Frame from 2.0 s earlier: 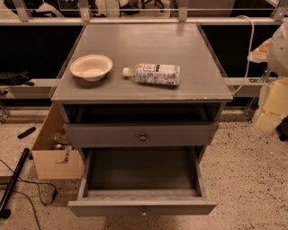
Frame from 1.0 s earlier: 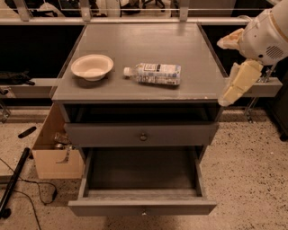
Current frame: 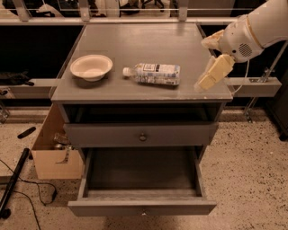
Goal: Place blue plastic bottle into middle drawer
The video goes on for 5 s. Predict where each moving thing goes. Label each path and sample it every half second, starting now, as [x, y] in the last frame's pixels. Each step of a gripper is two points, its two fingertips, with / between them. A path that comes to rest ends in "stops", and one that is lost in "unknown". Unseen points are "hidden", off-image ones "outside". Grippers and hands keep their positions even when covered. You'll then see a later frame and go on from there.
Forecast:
robot gripper with yellow padded fingers: [198, 89]/[202, 43] [184, 88]/[192, 44] [171, 86]/[183, 44] [170, 80]/[180, 42] [169, 80]/[180, 44] [165, 82]/[176, 46] [160, 86]/[170, 51] [159, 85]/[167, 54] [158, 79]/[162, 61] stops

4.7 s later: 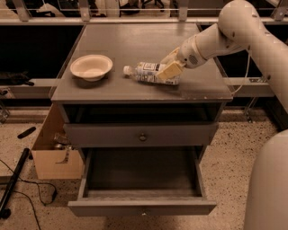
clear plastic bottle with blue label: [153, 73] [154, 73] [155, 73] [164, 74] [176, 81] [179, 94] [182, 107] [170, 117] [153, 142] [149, 159] [148, 161]
robot gripper with yellow padded fingers: [158, 77]/[161, 62] [159, 77]/[161, 62] [160, 76]/[162, 62] [170, 79]/[173, 63] [181, 87]/[186, 68] [184, 101]/[190, 82] [187, 115]/[194, 95] [174, 124]/[181, 105] [156, 150]/[165, 130] [152, 168]/[159, 149] [151, 169]/[158, 150]

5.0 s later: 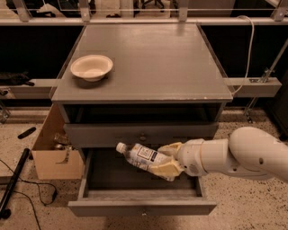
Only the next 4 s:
clear plastic bottle with blue label: [148, 161] [153, 165] [159, 167] [156, 168] [153, 170] [152, 171] [152, 174] [154, 177] [153, 177]
robot gripper with yellow padded fingers: [151, 169]/[158, 150] [156, 172]/[163, 155] [161, 173]/[167, 158] [158, 174]/[164, 160] [155, 175]/[161, 162] [153, 176]/[159, 164] [153, 178]/[159, 166] [154, 181]/[160, 169] [154, 181]/[160, 170]

